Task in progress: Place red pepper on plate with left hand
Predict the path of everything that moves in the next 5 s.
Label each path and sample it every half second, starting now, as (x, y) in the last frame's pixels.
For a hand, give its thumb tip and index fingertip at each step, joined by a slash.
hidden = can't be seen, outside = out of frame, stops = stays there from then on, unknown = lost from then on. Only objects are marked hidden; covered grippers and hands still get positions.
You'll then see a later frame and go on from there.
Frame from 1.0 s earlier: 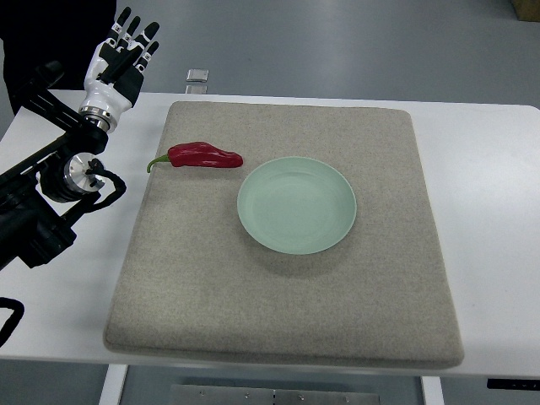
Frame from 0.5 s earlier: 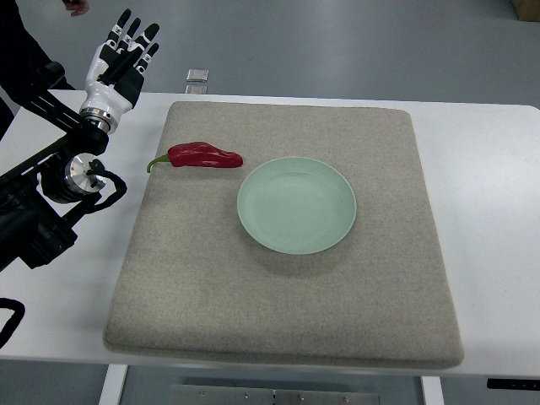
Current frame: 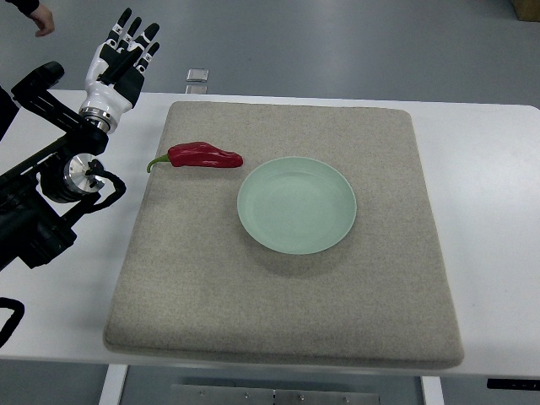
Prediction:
left robot hand: (156, 25)/(129, 9) (159, 23)/(133, 5) (163, 25)/(138, 6) (170, 40)/(142, 20) (215, 86)/(187, 33) (207, 136)/(208, 66) (201, 146)/(212, 83) (196, 155)/(216, 100) (192, 162)/(219, 115) (192, 164)/(216, 125) (193, 165)/(215, 133)

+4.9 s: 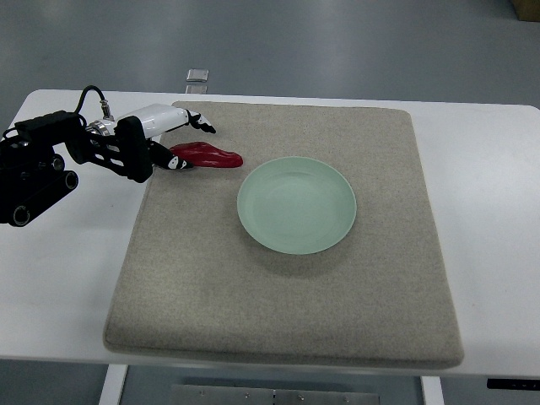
red pepper: (201, 156) (201, 156) (201, 156) (201, 157) (207, 152) (219, 143) (264, 155) (296, 182) (300, 194) (306, 198) (310, 199)
left robot hand: (192, 165)/(215, 132) (194, 165)/(214, 137) (195, 166)/(214, 141) (196, 167)/(214, 144) (204, 161)/(221, 141) (218, 151)/(234, 133) (262, 163)/(280, 147) (293, 189)/(314, 174) (296, 201)/(318, 187) (293, 209)/(324, 187) (264, 178)/(285, 151)

